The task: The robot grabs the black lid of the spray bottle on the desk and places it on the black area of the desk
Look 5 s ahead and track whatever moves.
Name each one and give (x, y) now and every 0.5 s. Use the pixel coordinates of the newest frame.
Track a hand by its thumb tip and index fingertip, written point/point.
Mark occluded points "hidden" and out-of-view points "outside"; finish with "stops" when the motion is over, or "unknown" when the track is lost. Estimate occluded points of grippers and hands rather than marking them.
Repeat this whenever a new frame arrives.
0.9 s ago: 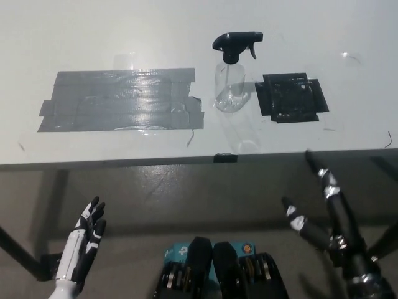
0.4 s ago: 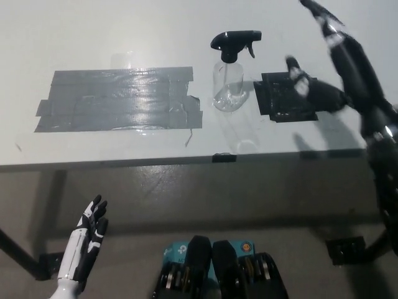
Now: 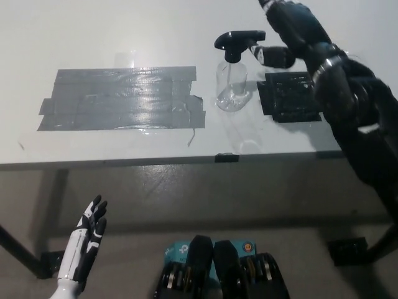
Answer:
left robot hand: (103, 218)/(99, 196) (105, 214)/(101, 192) (107, 212)/(103, 189) (109, 209)/(105, 186) (114, 207)/(107, 181) (117, 204)/(109, 177) (121, 205)/(110, 176) (124, 205)/(112, 176) (127, 205)/(114, 176) (129, 205)/(116, 175) (129, 201)/(116, 171)
right robot hand: (249, 44)/(250, 0) (245, 51)/(233, 0) (243, 54)/(224, 5) (245, 57)/(229, 17) (246, 40)/(235, 2) (239, 44)/(223, 13) (242, 45)/(222, 11) (234, 47)/(214, 14) (232, 56)/(212, 23) (231, 63)/(211, 31) (232, 53)/(213, 24)

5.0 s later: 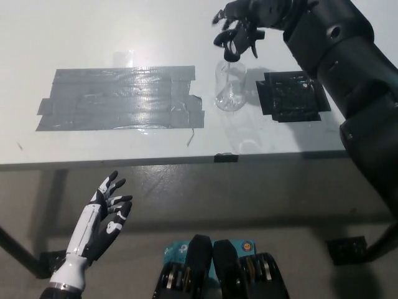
black spray bottle lid with tube: (236, 46) (240, 40) (246, 32) hidden hidden (290, 77) (310, 64) stops
left robot hand: (129, 202)/(116, 171) (129, 196)/(117, 164) (129, 193)/(118, 163) (132, 192)/(121, 162) (132, 194)/(121, 163) (129, 206)/(117, 175) (127, 206)/(116, 176) (128, 188)/(118, 157) (126, 170)/(122, 141) (121, 154)/(123, 126) (115, 160)/(114, 137)
right robot hand: (232, 54)/(213, 23) (235, 52)/(220, 37) (240, 44)/(225, 30) outside outside (308, 49)/(295, 34) (295, 72)/(295, 28) (284, 11)/(296, 0) (279, 54)/(298, 11) (289, 135)/(304, 69) (280, 164)/(302, 103)

